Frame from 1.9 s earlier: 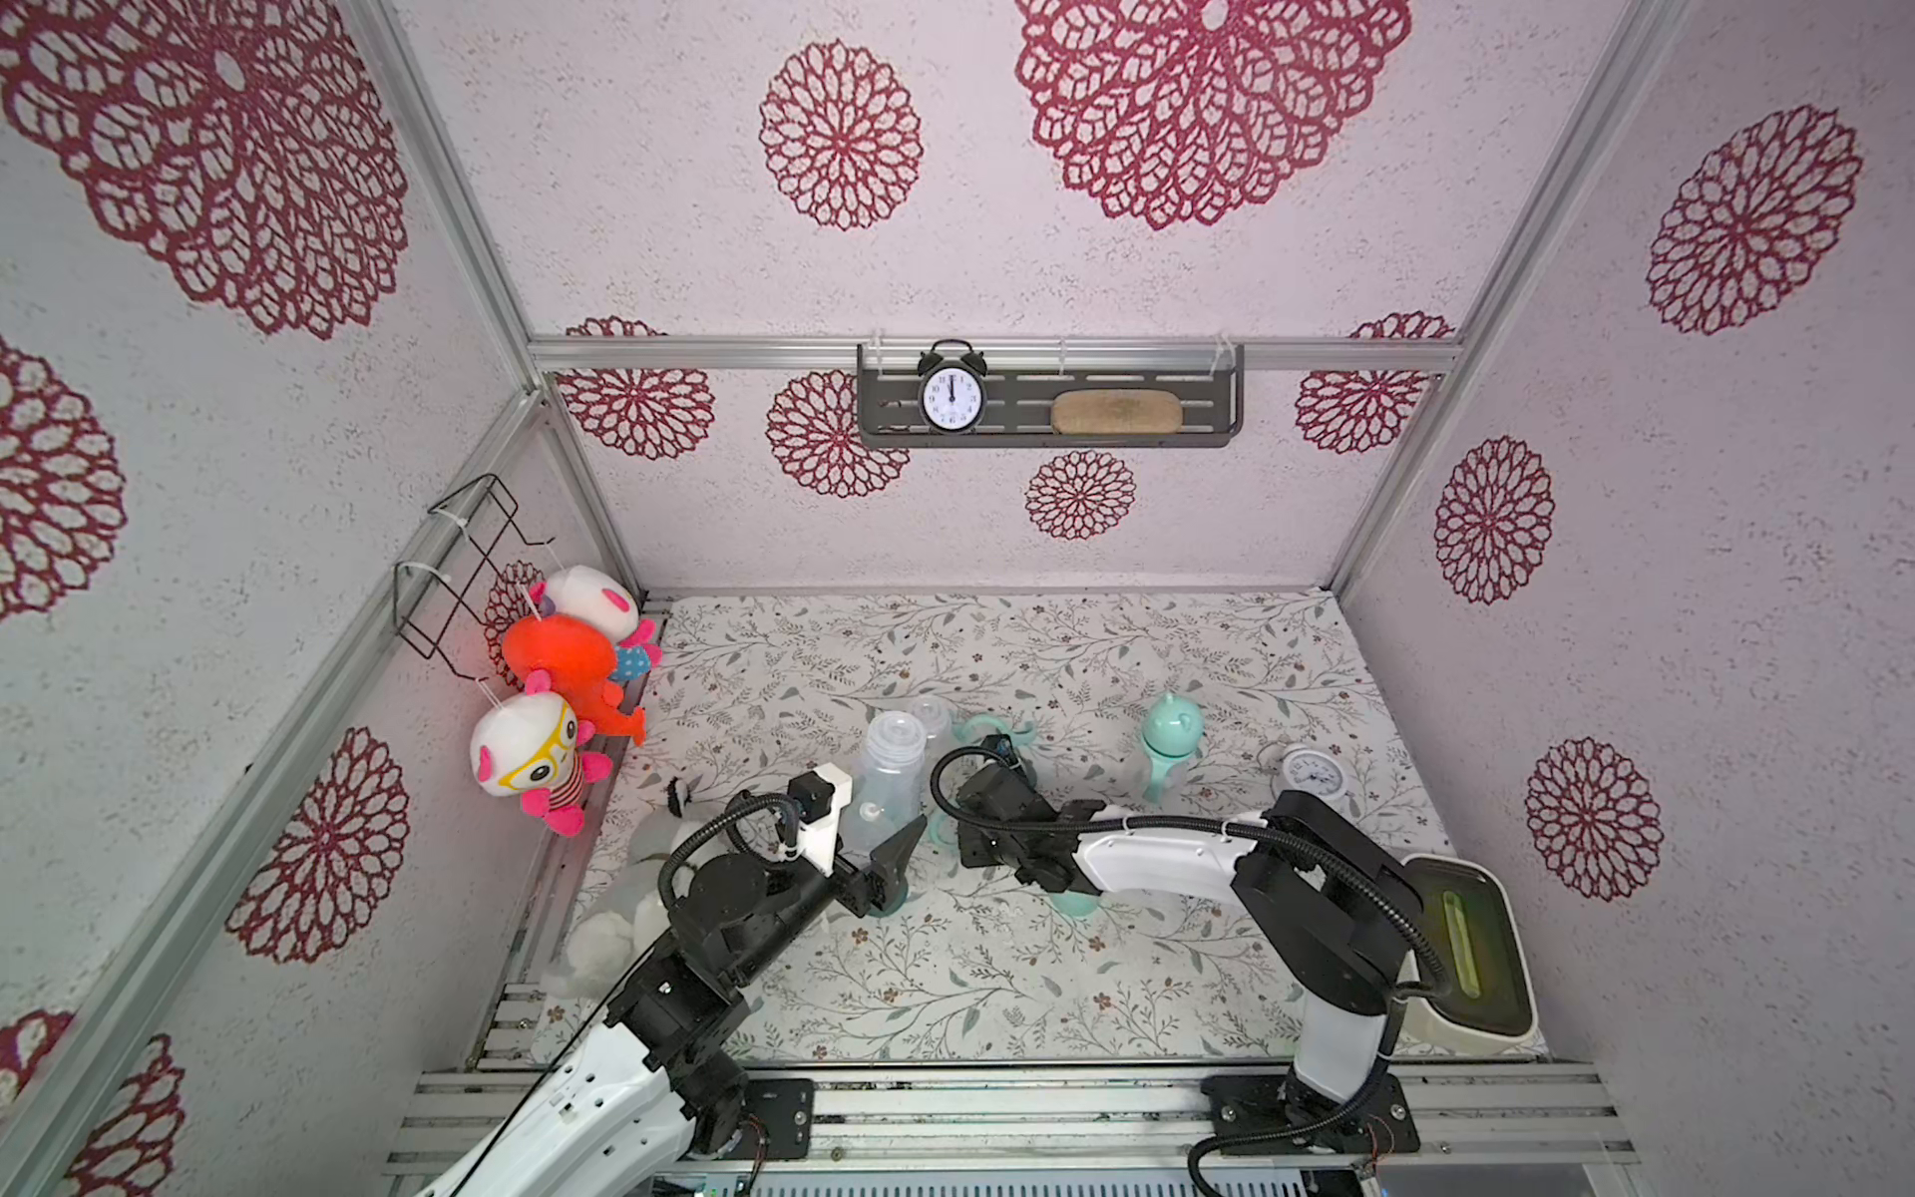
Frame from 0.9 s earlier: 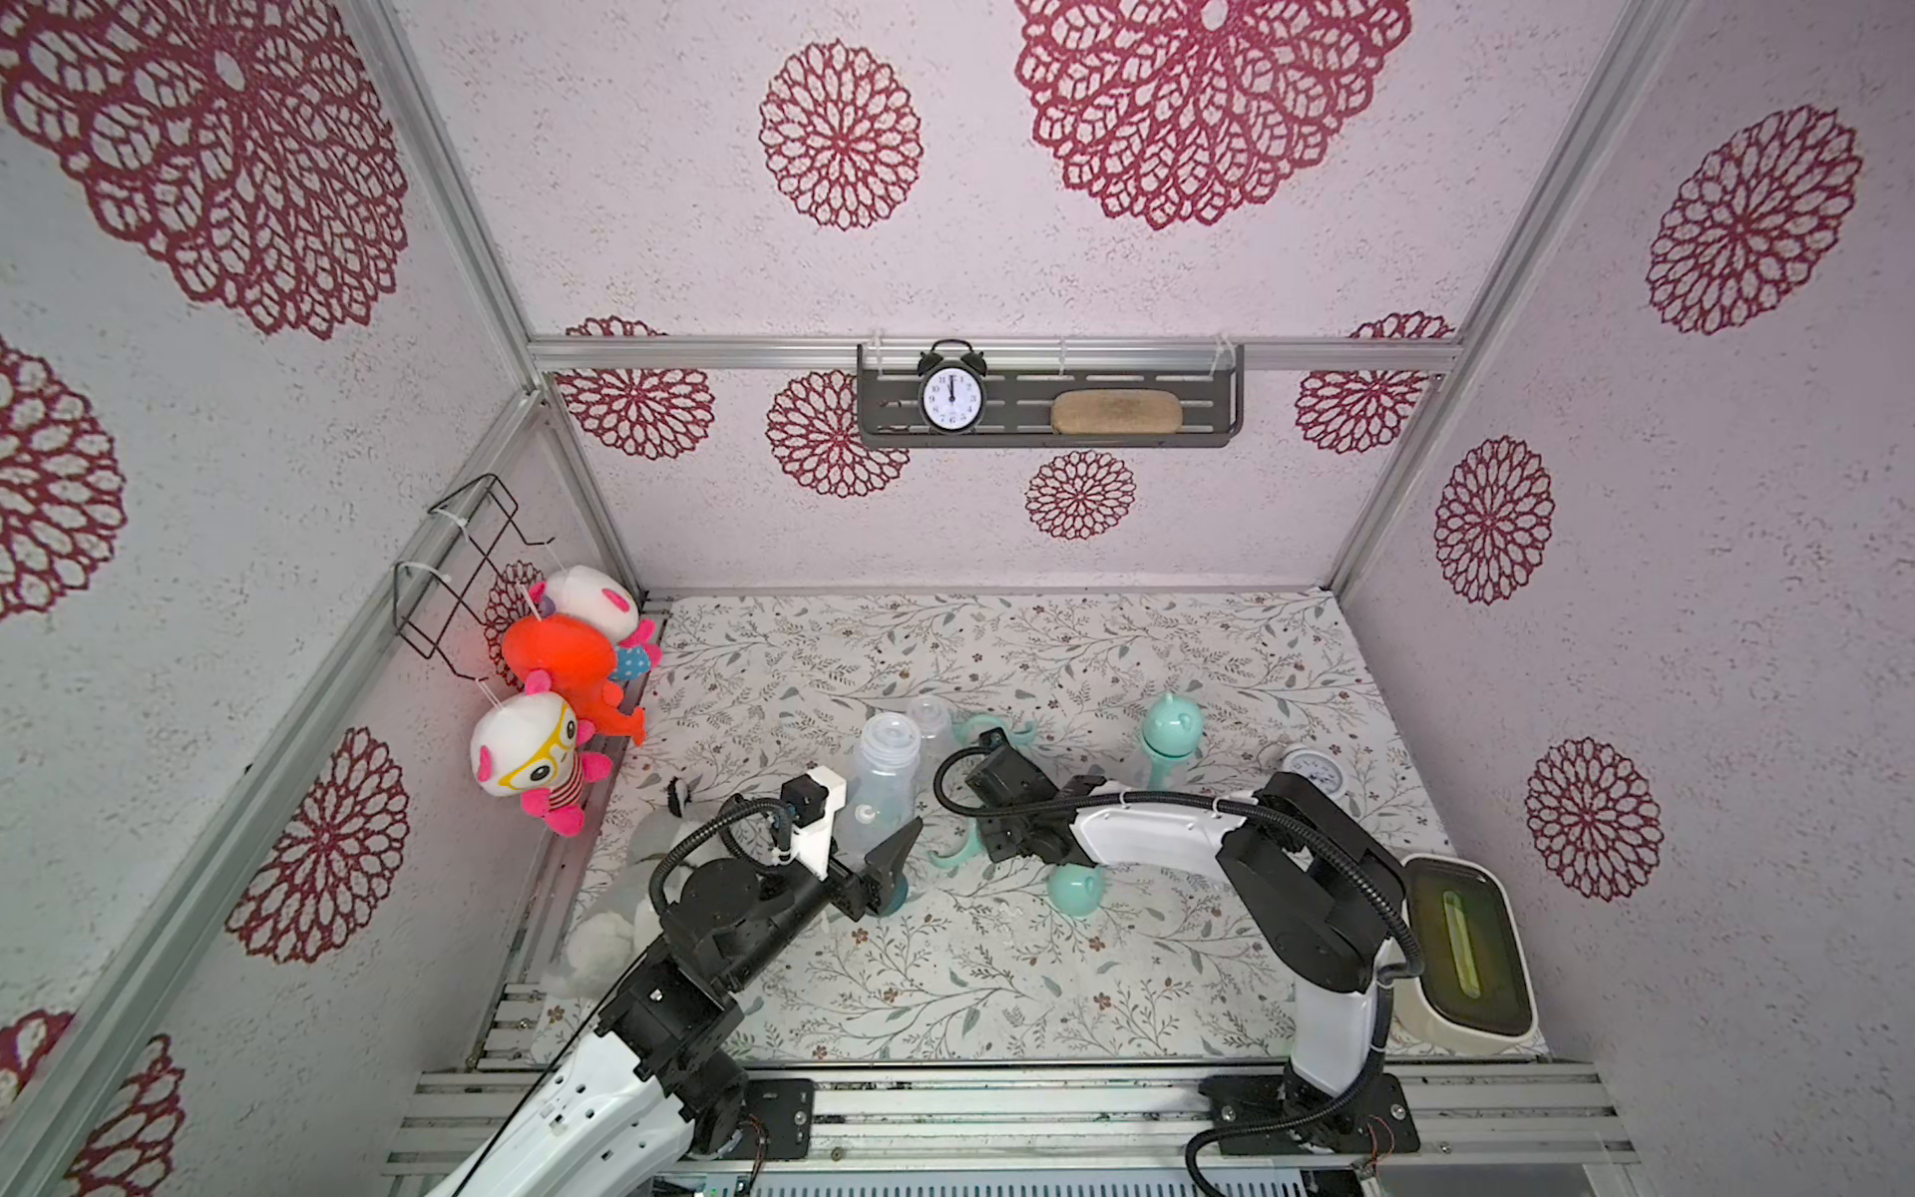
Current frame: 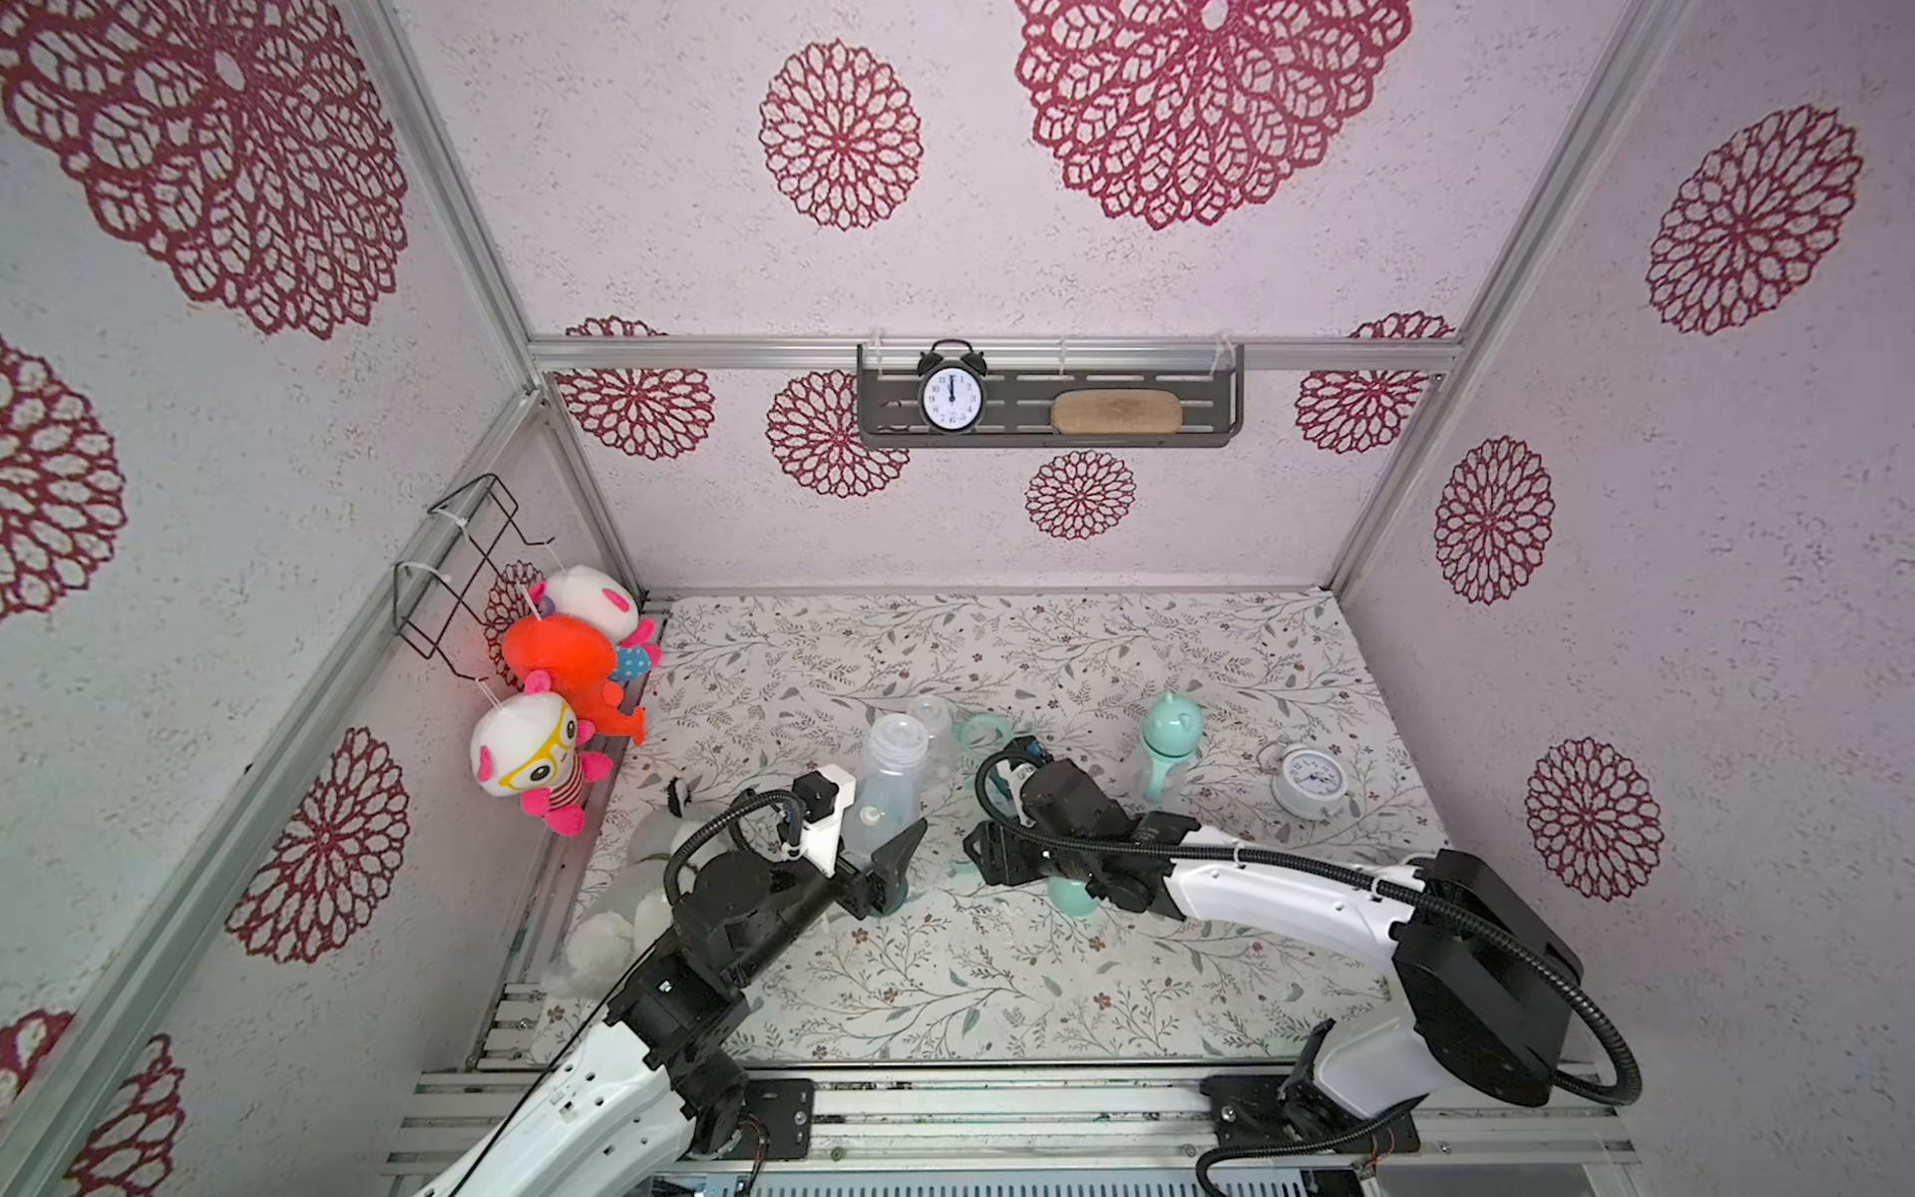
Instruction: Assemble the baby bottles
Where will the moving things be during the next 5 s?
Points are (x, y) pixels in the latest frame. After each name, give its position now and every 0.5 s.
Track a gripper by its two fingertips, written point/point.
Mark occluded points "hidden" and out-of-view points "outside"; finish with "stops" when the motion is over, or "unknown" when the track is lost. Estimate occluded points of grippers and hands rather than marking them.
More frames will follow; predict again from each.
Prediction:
clear baby bottle body: (886, 787) (886, 787) (883, 787) (883, 787) (885, 787) (884, 788) (882, 789) (884, 791) (906, 793) (928, 796) (937, 799)
mint handle ring: (990, 823) (996, 814) (996, 814) (996, 814) (996, 814) (996, 811) (996, 808) (997, 796) (998, 751) (999, 706) (961, 712)
robot's left gripper: (863, 784)/(922, 823) (866, 785)/(924, 825) (863, 781)/(922, 822) (864, 782)/(922, 822) (865, 783)/(924, 823) (860, 785)/(919, 826) (860, 786)/(919, 827) (862, 786)/(920, 826) (878, 787)/(934, 830) (913, 791)/(961, 840) (933, 786)/(980, 836)
robot's right gripper: (966, 846)/(1011, 836) (956, 864)/(992, 873) (935, 874)/(967, 888) (957, 861)/(987, 878) (958, 846)/(980, 861) (968, 847)/(980, 855) (968, 849)/(978, 854) (990, 849)/(996, 852) (1017, 806)/(1024, 807) (1050, 736)/(1059, 735) (1032, 726)/(1041, 722)

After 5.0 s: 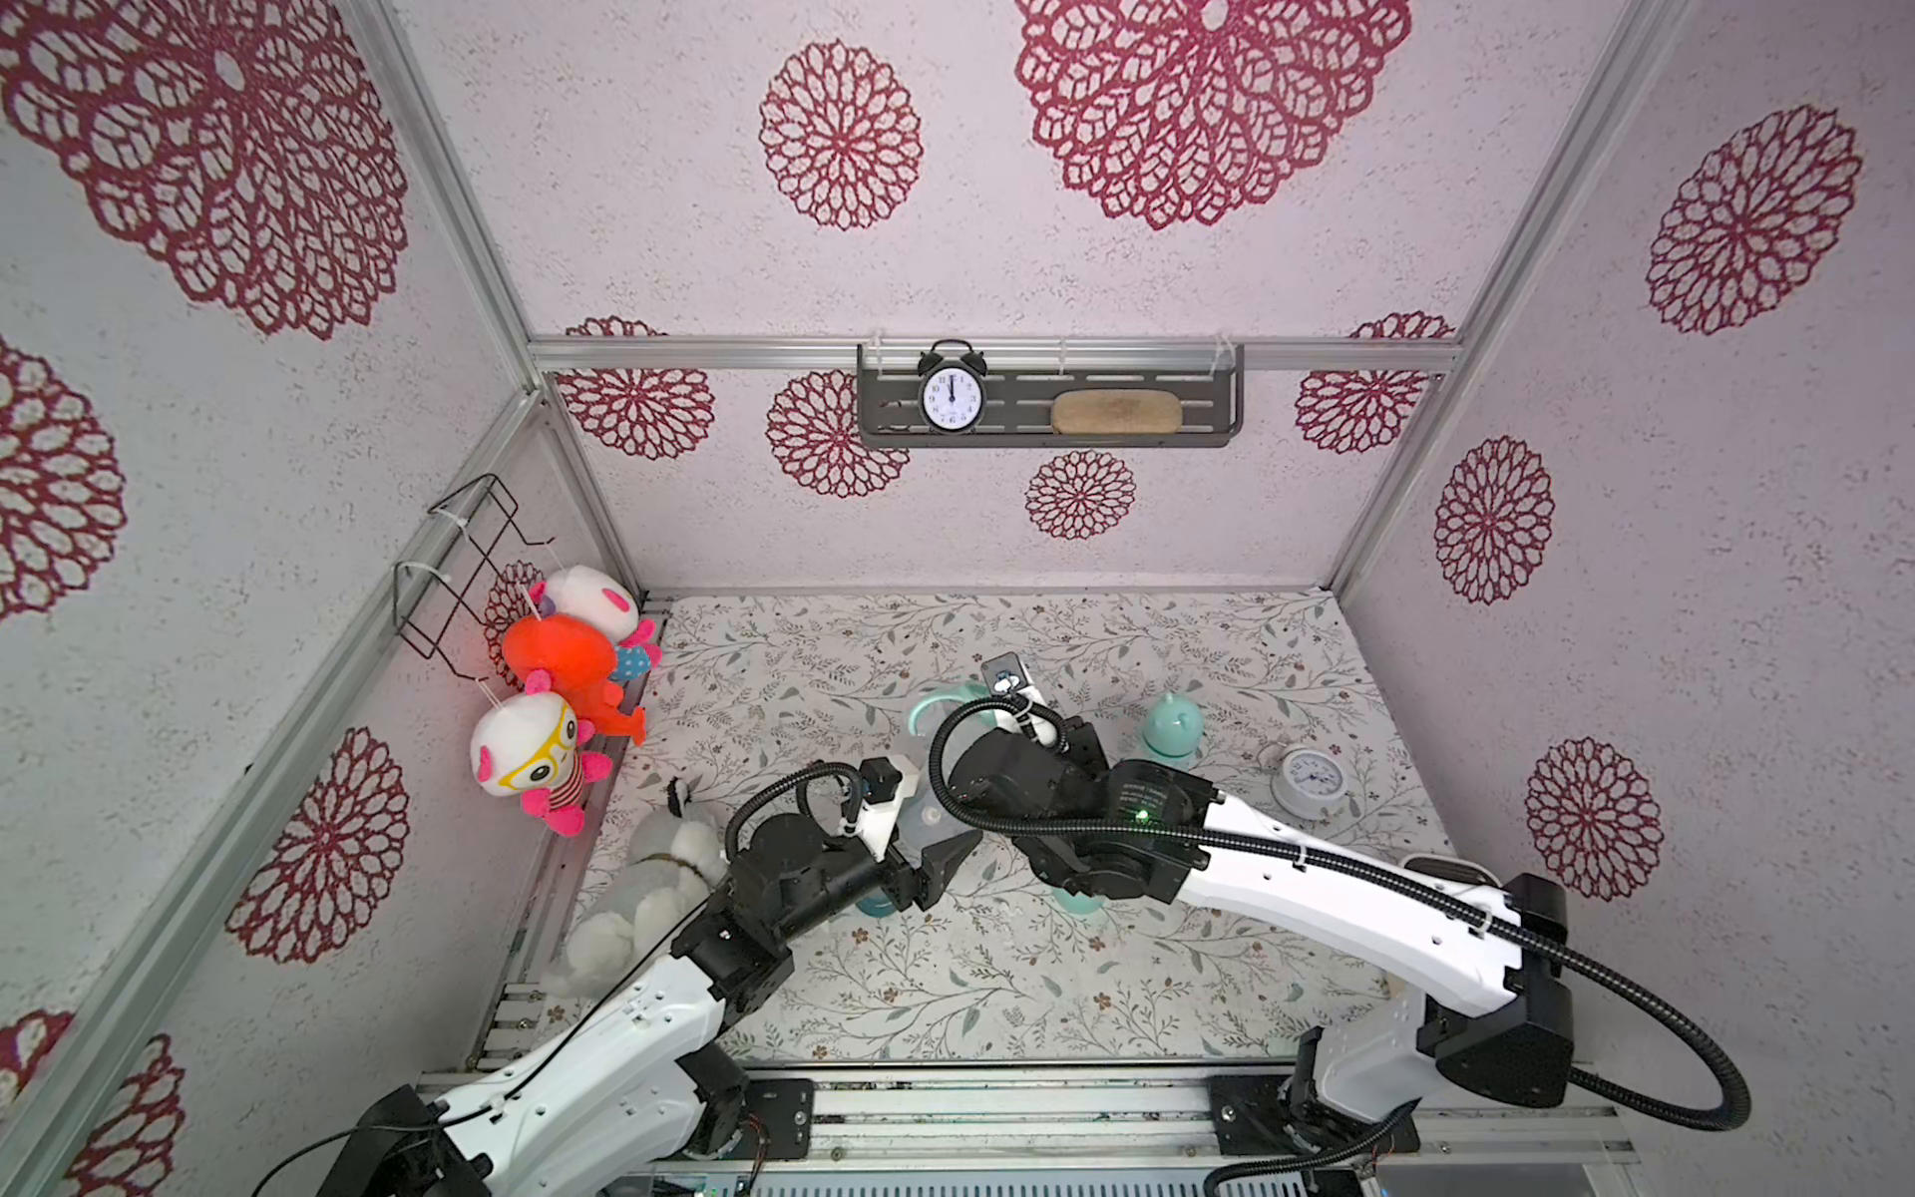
clear baby bottle body: (937, 799) (934, 797) hidden hidden (939, 784) (935, 782) (899, 764) (856, 749) (811, 743) stops
mint handle ring: (961, 712) (948, 740) hidden hidden (961, 745) (953, 750) (912, 732) (864, 714) (817, 705) stops
robot's left gripper: (933, 786)/(980, 836) (935, 780)/(982, 830) (936, 778)/(983, 827) (937, 780)/(984, 827) (941, 781)/(987, 830) (937, 773)/(983, 822) (895, 752)/(948, 793) (832, 749)/(893, 775) (796, 747)/(860, 763) (801, 756)/(863, 774) (811, 760)/(871, 779)
robot's right gripper: (1032, 726)/(1041, 722) (1024, 744)/(1033, 740) (1019, 753)/(1027, 748) (1017, 755)/(1024, 751) (1015, 767)/(1037, 754) (993, 783)/(1044, 748) (1019, 800)/(1080, 755) (968, 883)/(1023, 831) (904, 917)/(954, 863) (854, 909)/(902, 860) (855, 903)/(896, 861)

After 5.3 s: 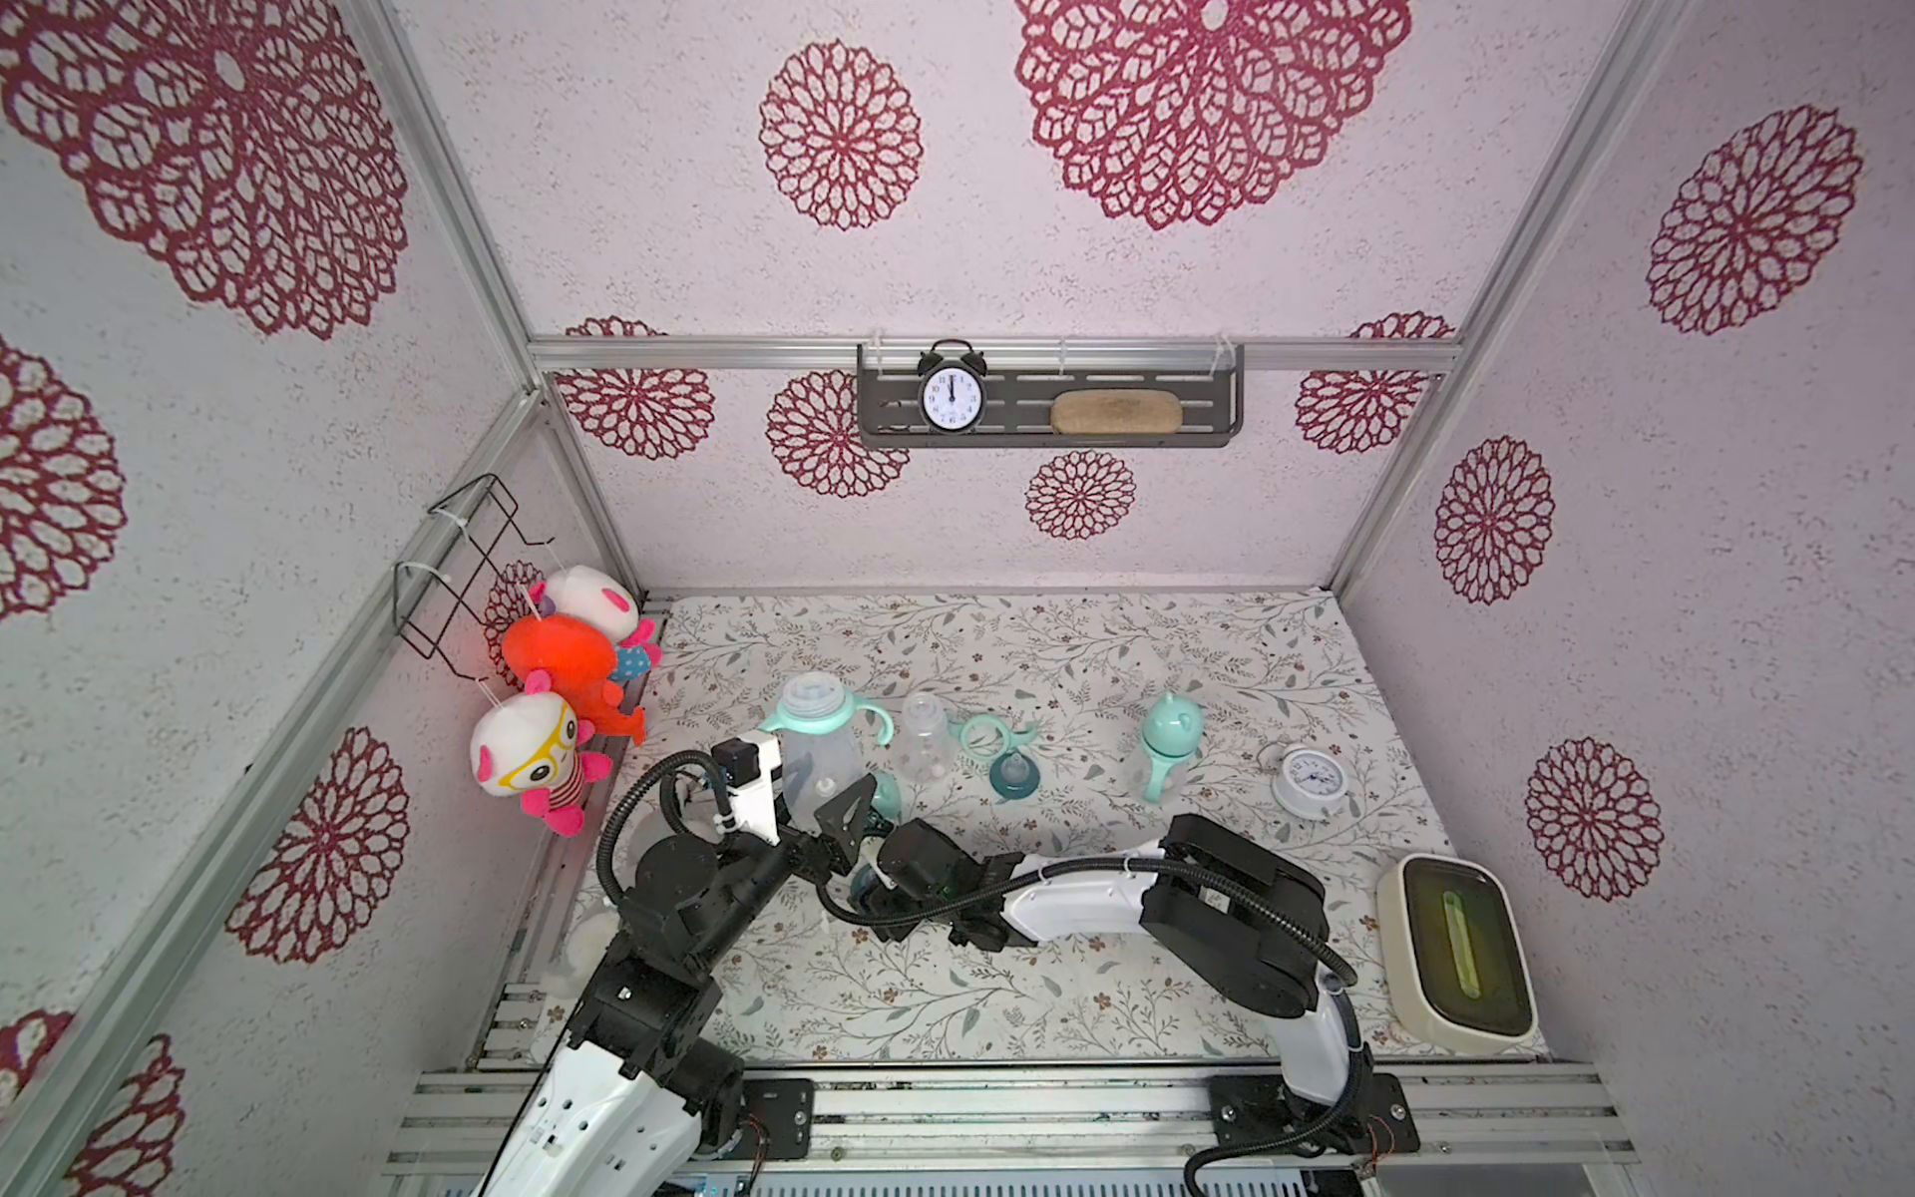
clear baby bottle body: (814, 748) (817, 748) (819, 748) (823, 751) (869, 766) (919, 793) (946, 808) (961, 823) (967, 829) stops
mint handle ring: (820, 715) (824, 715) (828, 715) (832, 718) (877, 734) (931, 766) (961, 781) (979, 793) (983, 797) stops
dark teal nipple collar: (880, 889) (880, 889) (880, 889) (898, 886) (971, 844) (1017, 780) (1025, 754) (1002, 755) (998, 767) (998, 777) (1003, 786)
robot's left gripper: (811, 760)/(871, 779) (818, 762)/(877, 781) (818, 760)/(876, 780) (822, 763)/(880, 784) (866, 774)/(918, 802) (907, 789)/(956, 830) (939, 804)/(982, 851) (960, 814)/(1000, 867) stops
robot's right gripper: (855, 897)/(892, 861) (859, 903)/(898, 864) (864, 910)/(901, 867) (886, 905)/(921, 866) (953, 867)/(993, 833) (1013, 787)/(1059, 760) (1014, 756)/(1060, 728) (984, 768)/(1024, 741) (978, 783)/(1014, 757) (977, 791)/(1013, 766) (979, 788)/(1026, 781)

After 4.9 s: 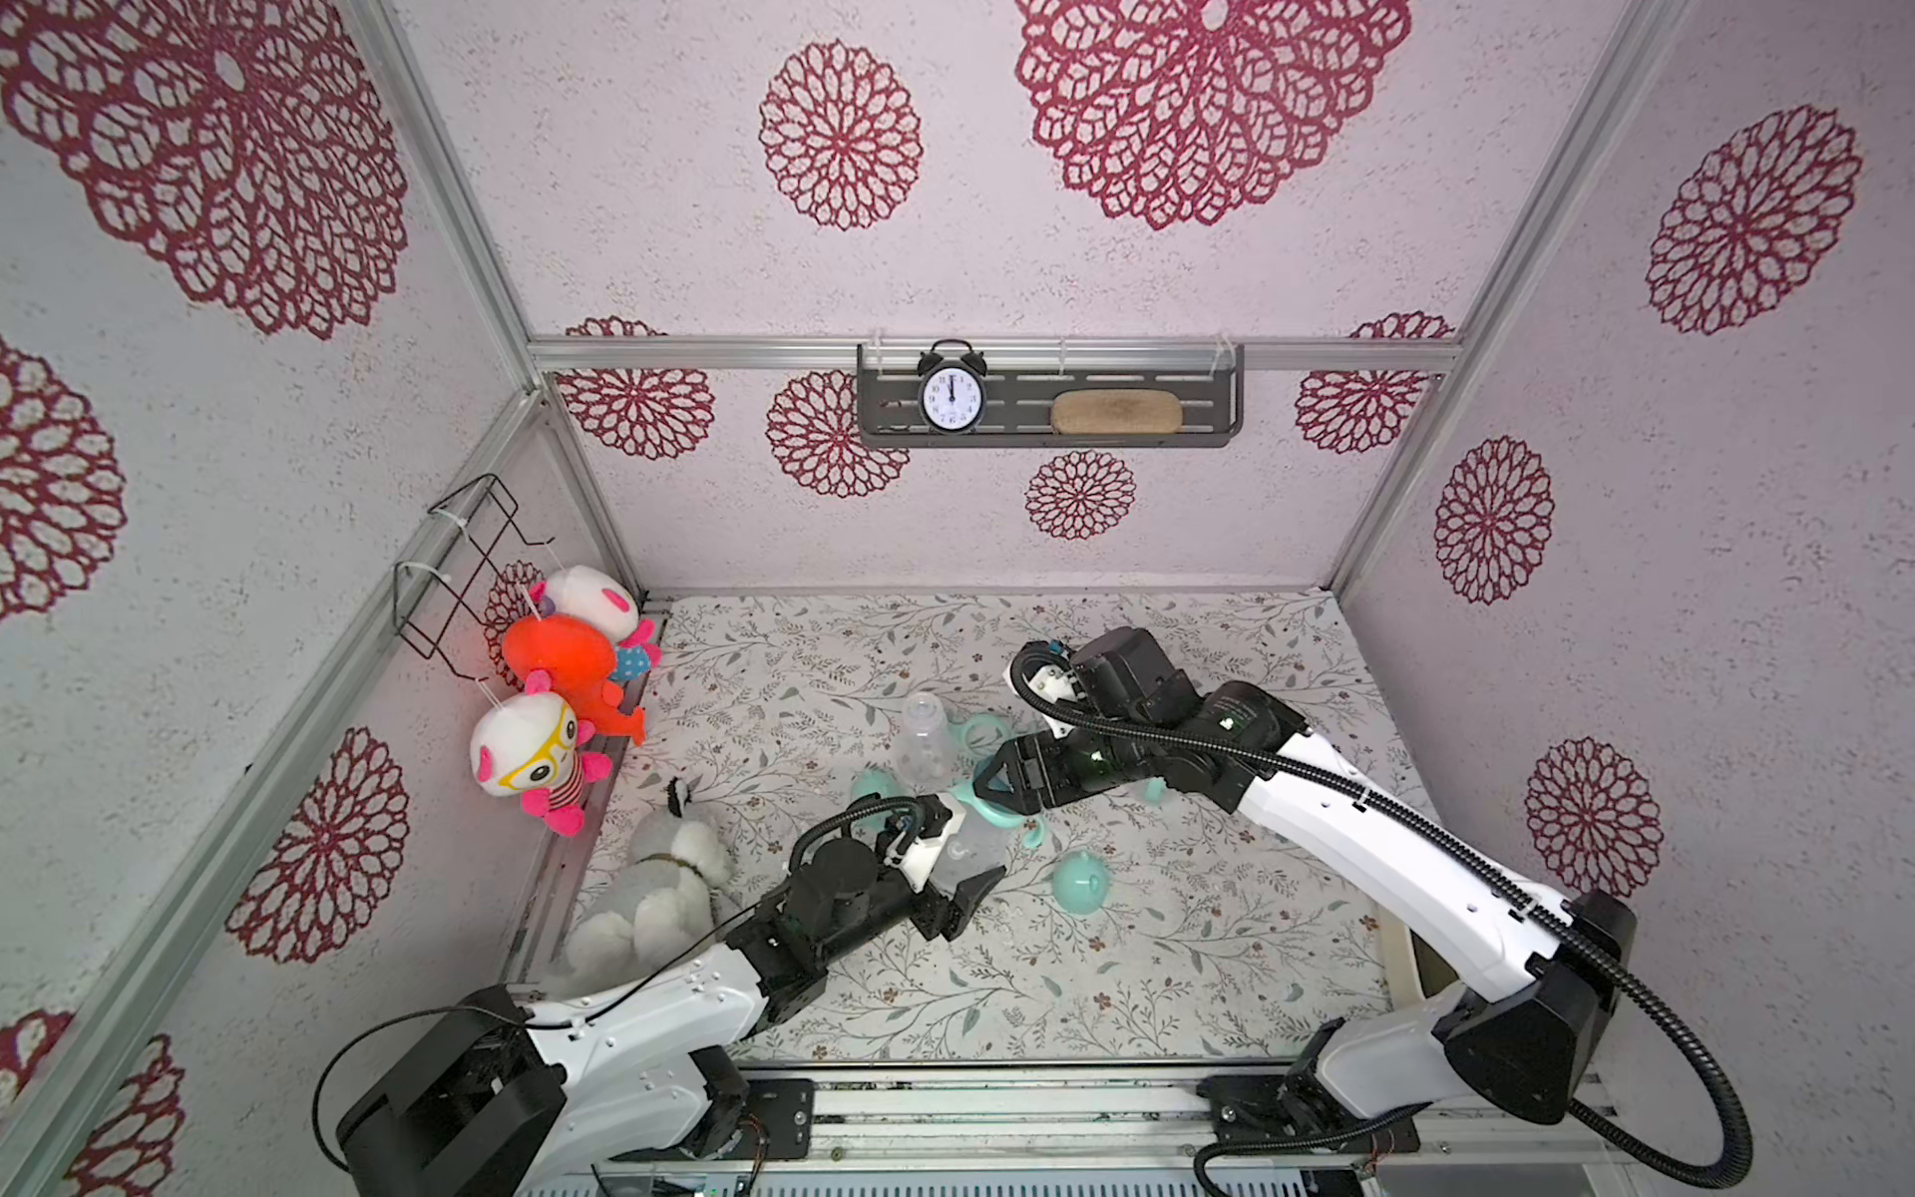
robot's left gripper: (955, 820)/(1002, 871) (952, 812)/(1005, 860) (963, 801)/(1016, 850) (964, 785)/(1016, 835) (970, 788)/(1013, 843) (983, 819)/(1017, 878) (980, 822)/(1014, 881) (979, 827)/(1012, 885) (977, 823)/(1012, 880) (960, 811)/(1009, 864) (945, 801)/(1002, 848)
robot's right gripper: (978, 791)/(1022, 778) (984, 778)/(1036, 792) (979, 782)/(1046, 802) (978, 773)/(1054, 782) (994, 793)/(1058, 765) (999, 814)/(1043, 762) (997, 815)/(1032, 770) (990, 812)/(1024, 770) (990, 809)/(1021, 771) (984, 783)/(1030, 771) (983, 766)/(1036, 780)

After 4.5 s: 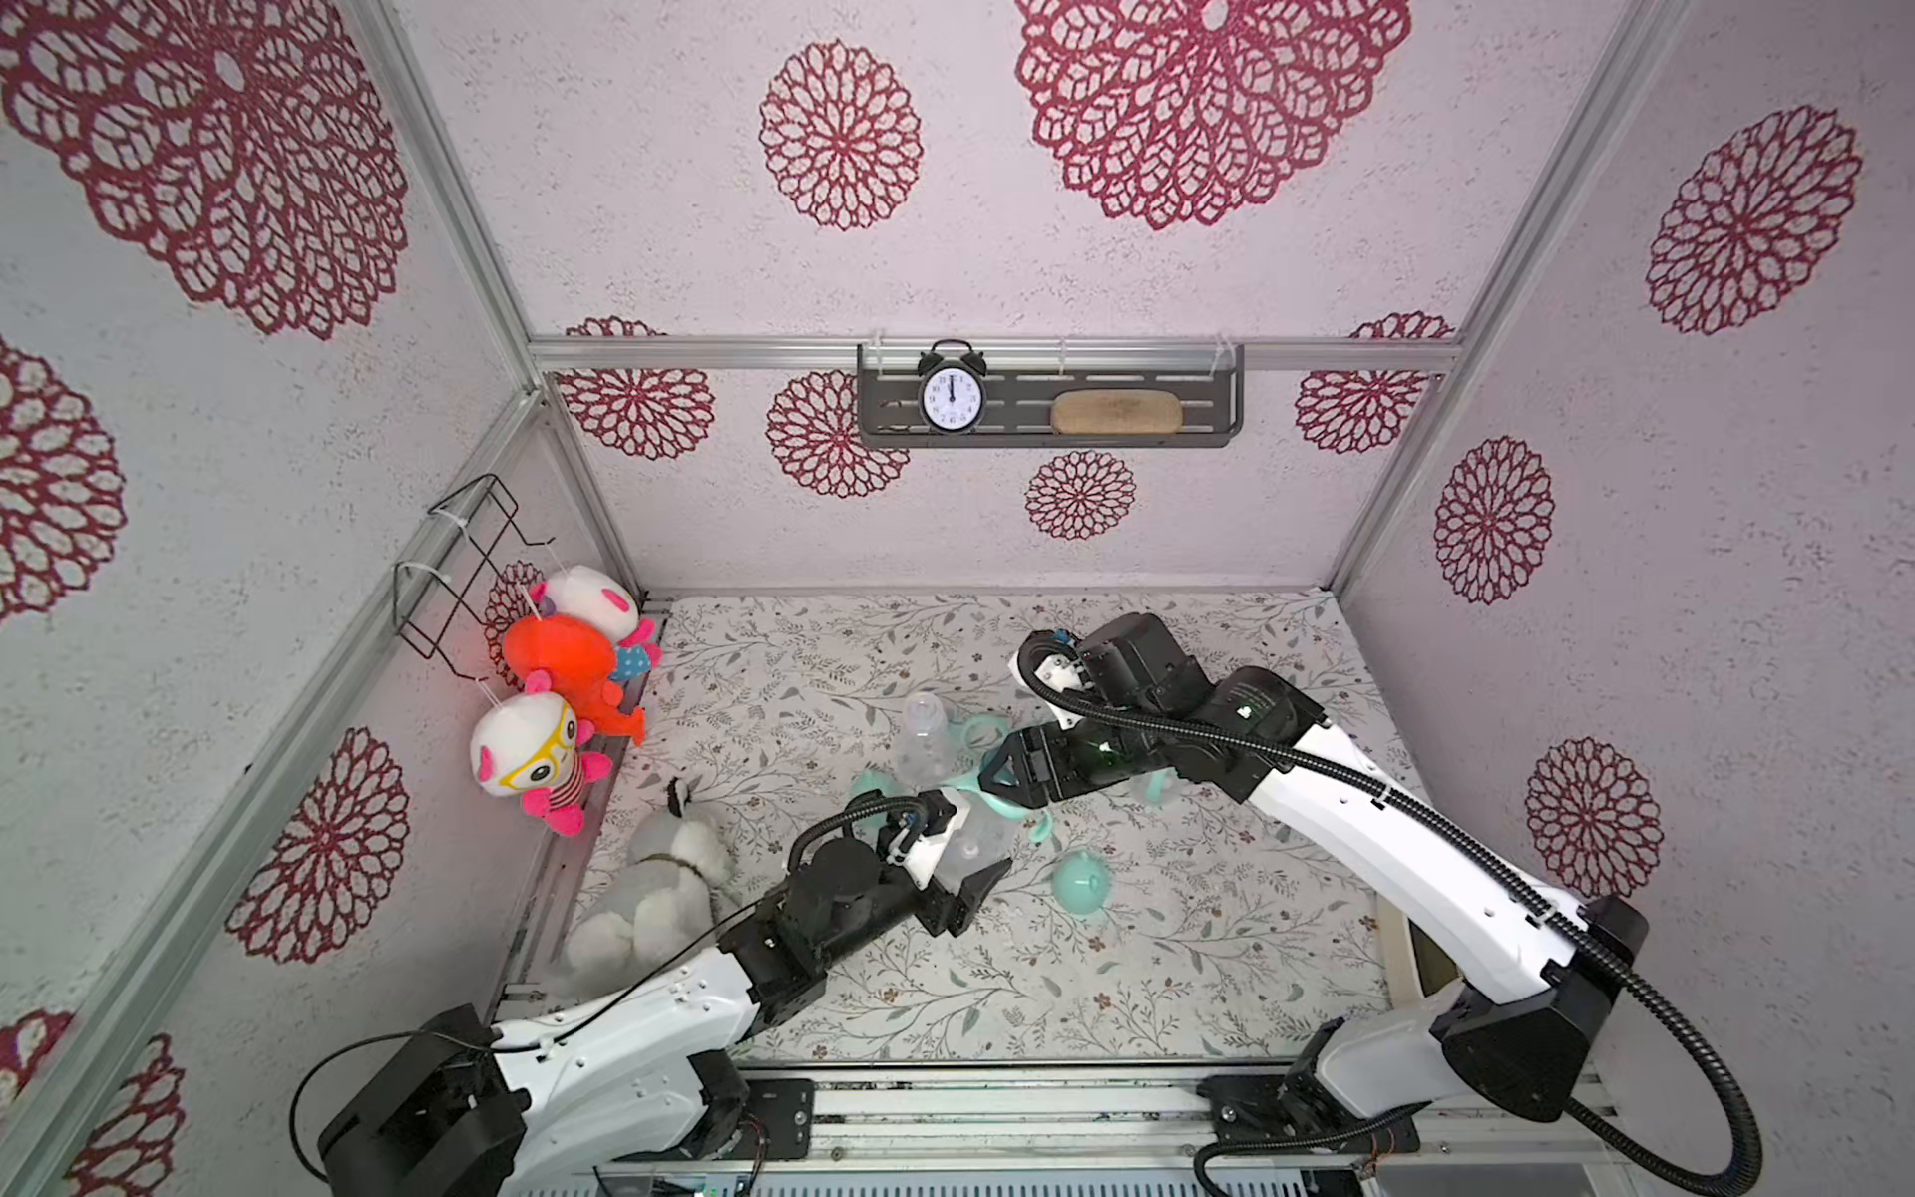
dark teal nipple collar: (1008, 778) (1011, 778) (1013, 778) (1018, 784) (1035, 807) (1047, 812) (1049, 808) (1045, 806) (1042, 805) (1032, 788) (1032, 786)
robot's right gripper: (984, 783)/(1030, 771) (983, 766)/(1036, 780) (980, 760)/(1046, 774) (1001, 778)/(1052, 743) (1011, 828)/(1047, 778) (1024, 836)/(1053, 790) (1023, 834)/(1050, 792) (1018, 835)/(1047, 789) (1017, 831)/(1045, 790) (1010, 801)/(1051, 782) (1006, 786)/(1056, 799)

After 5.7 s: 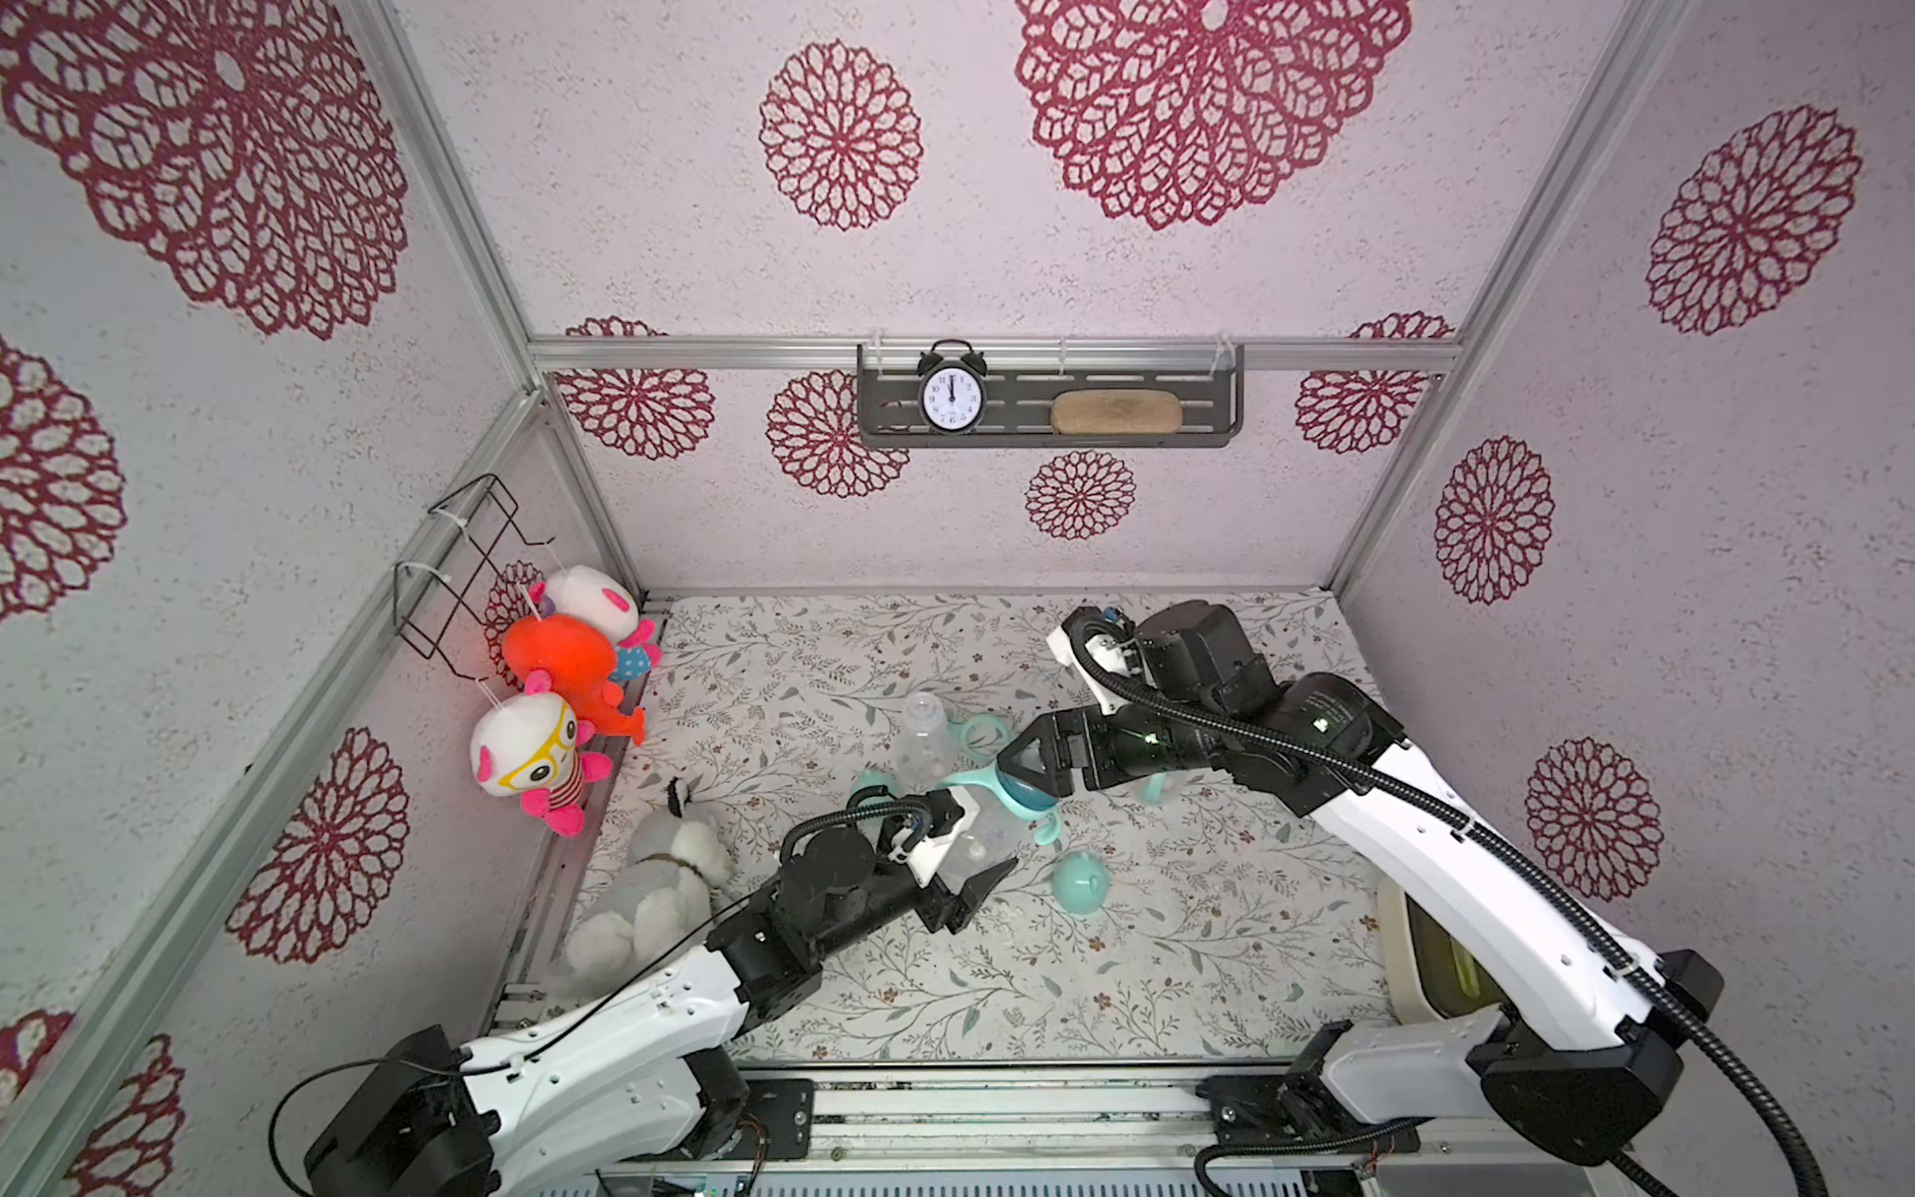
robot's right gripper: (1002, 761)/(1057, 749) (1014, 810)/(1053, 766) (1019, 826)/(1056, 782) (1015, 824)/(1047, 786) (1013, 821)/(1042, 787) (1005, 792)/(1045, 776) (1005, 769)/(1030, 770) (1009, 786)/(1058, 757) (1014, 812)/(1051, 768) (999, 806)/(1024, 761) (992, 790)/(1012, 744)

